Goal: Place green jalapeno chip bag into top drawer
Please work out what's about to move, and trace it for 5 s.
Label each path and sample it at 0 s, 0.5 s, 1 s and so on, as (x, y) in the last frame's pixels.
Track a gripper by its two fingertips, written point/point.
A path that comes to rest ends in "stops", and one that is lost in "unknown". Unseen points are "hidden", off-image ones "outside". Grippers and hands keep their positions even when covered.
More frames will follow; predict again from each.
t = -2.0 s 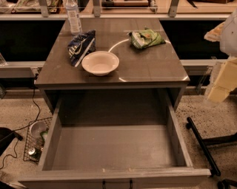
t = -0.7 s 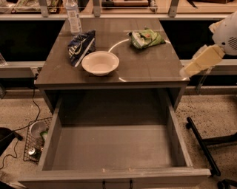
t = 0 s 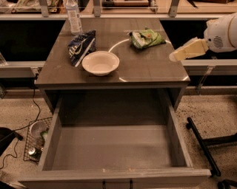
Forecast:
green jalapeno chip bag: (146, 38) (146, 38) (146, 38) (146, 38) (145, 38) (144, 38) (144, 38) (144, 38) (143, 38) (143, 38) (141, 36)
robot gripper: (171, 58)/(207, 24) (161, 54)/(190, 27) (150, 50)/(173, 30) (140, 46)/(159, 31) (134, 44)/(151, 32) (130, 42)/(145, 32) (130, 42)/(144, 32) (132, 42)/(145, 32) (132, 43)/(145, 33) (133, 44)/(144, 35) (135, 43)/(143, 37)

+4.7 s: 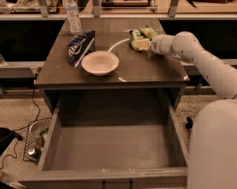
green jalapeno chip bag: (143, 37) (141, 36) (139, 35) (139, 35) (139, 35) (139, 35) (139, 35) (140, 31) (143, 23) (148, 17) (158, 10)
robot gripper: (133, 44)/(143, 35) (137, 43)/(142, 37) (140, 42)/(141, 39) (139, 42)/(141, 39) (139, 42)/(141, 39) (139, 42)/(141, 39) (139, 42)/(141, 39) (141, 38)/(143, 35) (145, 30)/(147, 27) (151, 24)/(153, 20) (162, 18)/(164, 14)

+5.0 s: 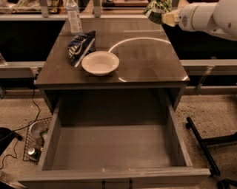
green jalapeno chip bag: (158, 10) (162, 20) (166, 31) (168, 39) (169, 44) (157, 75) (145, 105) (135, 129) (129, 139) stops
robot gripper: (162, 18)/(164, 14) (168, 29)/(170, 24) (173, 39)/(175, 34) (176, 48)/(178, 41) (178, 54)/(180, 47) (166, 84)/(168, 75) (154, 113)/(156, 104) (144, 136)/(146, 127) (137, 145)/(139, 137) stops

